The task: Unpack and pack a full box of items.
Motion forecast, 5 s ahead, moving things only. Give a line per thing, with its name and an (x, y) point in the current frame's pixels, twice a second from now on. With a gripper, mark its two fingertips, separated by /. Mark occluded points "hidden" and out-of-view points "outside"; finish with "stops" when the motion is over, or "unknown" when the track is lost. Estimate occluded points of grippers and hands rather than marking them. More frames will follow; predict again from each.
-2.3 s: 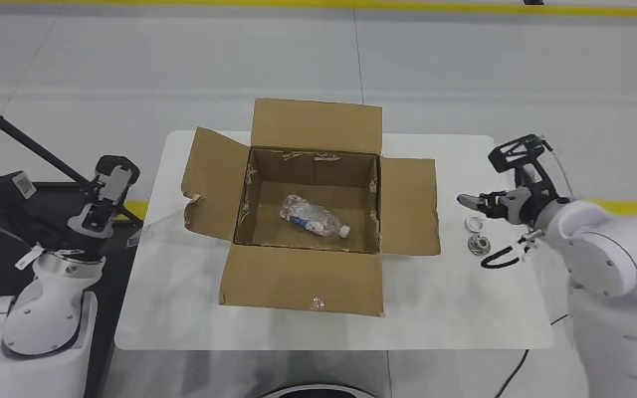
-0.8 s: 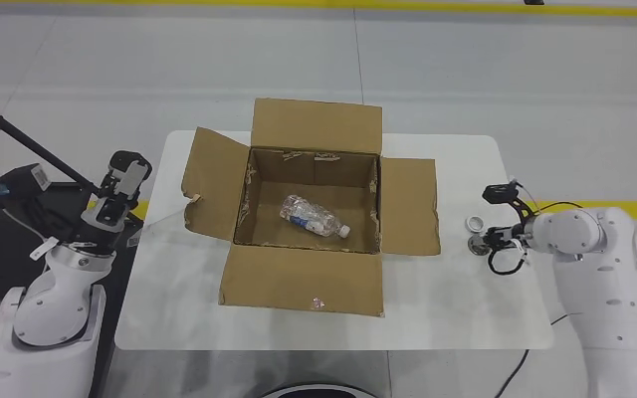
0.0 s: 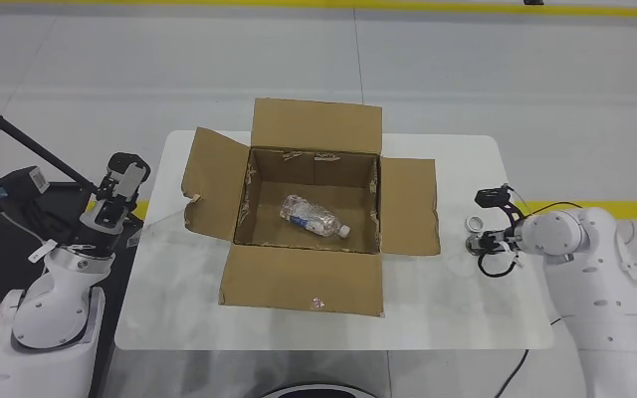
round metal flange: (477, 245) (483, 226) (472, 170) (381, 171) (343, 188) (338, 197) (338, 200) stops
robot's left gripper: (132, 157)/(138, 168) (130, 156)/(135, 167) (118, 157)/(120, 167) (103, 161)/(102, 169) (97, 162)/(95, 170) (99, 164)/(96, 172) (102, 164)/(101, 174) (102, 165)/(101, 175) (109, 164)/(109, 176) (118, 163)/(120, 175) (126, 164)/(132, 176)
robot's right gripper: (469, 244)/(486, 242) (480, 225)/(490, 223) (468, 171)/(479, 167) (376, 171)/(384, 163) (338, 192)/(344, 185) (336, 197)/(343, 190) (333, 201)/(342, 192) (327, 204)/(342, 187) (359, 186)/(382, 164) (479, 196)/(508, 189) (477, 215)/(499, 212)

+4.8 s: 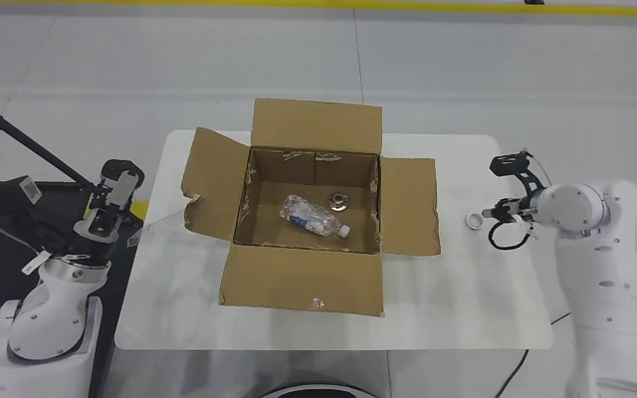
small white tape roll: (474, 221) (474, 221) (474, 221) (474, 215) (461, 189) (394, 175) (347, 193) (349, 204) (353, 207) hidden (353, 207)
robot's left gripper: (125, 163)/(130, 176) (124, 165)/(130, 178) (123, 166)/(129, 179) (123, 166)/(128, 180) (124, 166)/(130, 180) (108, 169)/(109, 181) (102, 170)/(100, 180) (97, 168)/(93, 177) (100, 167)/(98, 177) (99, 169)/(100, 177) (156, 189)/(173, 206)
robot's right gripper: (480, 213)/(504, 209) (476, 215)/(496, 212) (474, 218)/(490, 216) (477, 219)/(480, 219) (477, 178)/(478, 178) (392, 164)/(392, 163) (347, 186)/(347, 185) (350, 197)/(351, 196) (349, 202)/(350, 200) (343, 205)/(353, 188) (330, 195)/(370, 151)

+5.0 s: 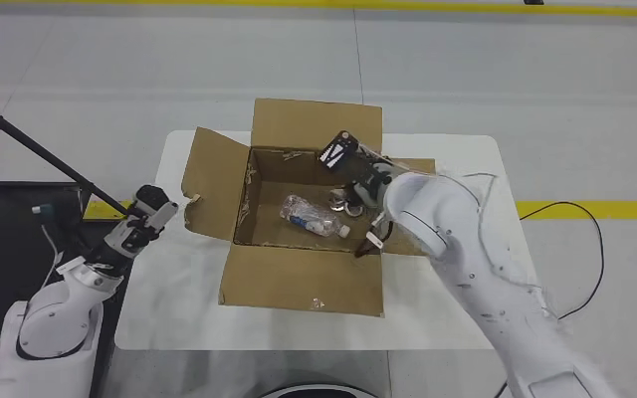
robot's left gripper: (156, 189)/(173, 206) (180, 191)/(199, 214) (207, 197)/(227, 228) (237, 202)/(260, 236) (251, 204)/(280, 230) (253, 204)/(284, 228) (252, 205)/(282, 229) (202, 184)/(224, 207) (205, 240)/(211, 271) (234, 283)/(227, 311) (237, 281)/(214, 310)
robot's right gripper: (330, 195)/(370, 151) (340, 204)/(389, 152) (361, 188)/(415, 143) (438, 191)/(465, 166) (451, 192)/(454, 189) (428, 194)/(425, 194) (421, 198)/(404, 187) (368, 217)/(370, 194) (344, 221)/(356, 189) (350, 219)/(363, 180) (354, 209)/(367, 175)

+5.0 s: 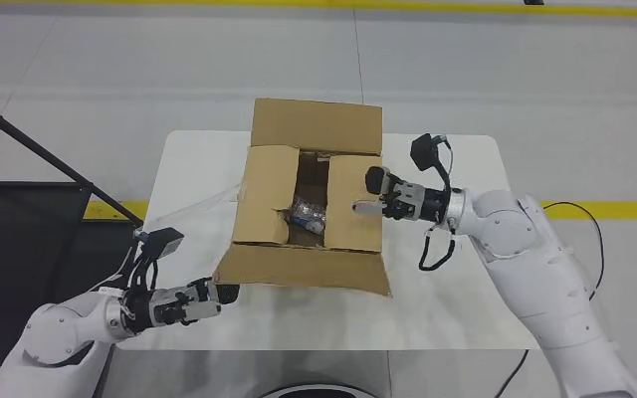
brown cardboard box: (309, 199) (309, 191) (311, 187) (311, 186) (310, 191) (309, 202) stops
robot's left gripper: (237, 281)/(214, 310) (237, 239)/(210, 275) (251, 209)/(248, 231) (260, 204)/(271, 221) (262, 202)/(275, 218) (265, 203)/(279, 219) (263, 200)/(281, 213) (258, 189)/(274, 202) (209, 161)/(213, 171) (163, 161)/(167, 166) (158, 161)/(161, 164)
robot's right gripper: (354, 209)/(367, 175) (379, 137)/(391, 130) (379, 111)/(395, 123) (368, 117)/(380, 133) (384, 107)/(376, 120) (382, 137)/(367, 148) (378, 162)/(366, 176) (371, 165)/(361, 182) (366, 170)/(358, 186) (364, 174)/(358, 192) (364, 173)/(358, 191)

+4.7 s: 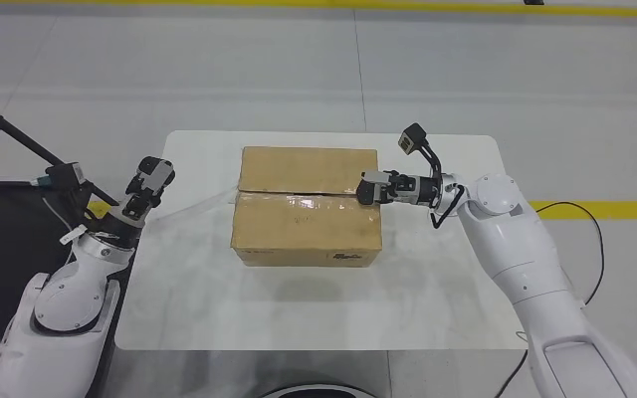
clear packing tape strip: (179, 214) (179, 214) (179, 214) (178, 212) (160, 189) (156, 170) (173, 162) (209, 155) (227, 152) (248, 151) (275, 162)
robot's left gripper: (160, 162)/(167, 165) (167, 184)/(164, 186) (201, 235)/(202, 225) (206, 217)/(199, 194) (173, 187)/(166, 169) (168, 162)/(163, 149) (175, 154)/(171, 148) (197, 149)/(199, 146) (224, 141)/(234, 141) (258, 144)/(280, 146) (286, 153)/(316, 159)
robot's right gripper: (364, 173)/(358, 191) (364, 173)/(358, 191) (364, 173)/(358, 191) (364, 173)/(358, 191) (364, 173)/(358, 191) (374, 166)/(363, 182) (382, 167)/(369, 183) (398, 167)/(380, 182) (412, 169)/(390, 185) (423, 170)/(398, 187) (428, 172)/(402, 189)

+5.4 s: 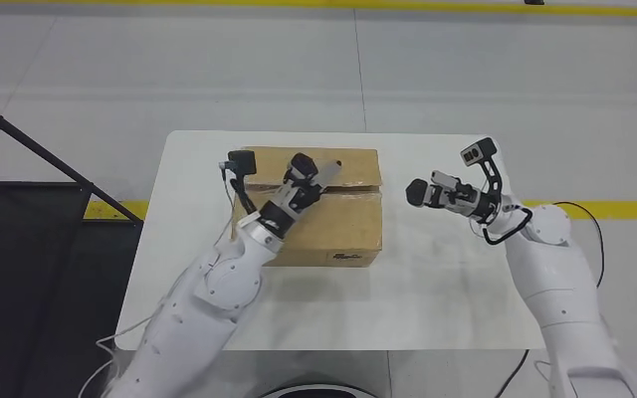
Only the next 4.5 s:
clear packing tape strip: (288, 175) (299, 181) (304, 182) (306, 179) (309, 182) (312, 185) stops
robot's left gripper: (304, 159)/(338, 164) (322, 165)/(360, 169) (331, 163)/(367, 171) (291, 146)/(314, 139) (324, 167)/(355, 158) (348, 176)/(384, 171) (361, 169)/(398, 169) (252, 156)/(268, 153) (267, 166)/(275, 156) (297, 176)/(318, 159)
robot's right gripper: (434, 174)/(407, 190) (445, 177)/(415, 193) (446, 177)/(415, 193) (449, 178)/(417, 194) (458, 180)/(424, 197) (464, 182)/(429, 199) (468, 183)/(431, 198) (456, 170)/(417, 186) (433, 154)/(393, 171) (374, 147)/(357, 177)

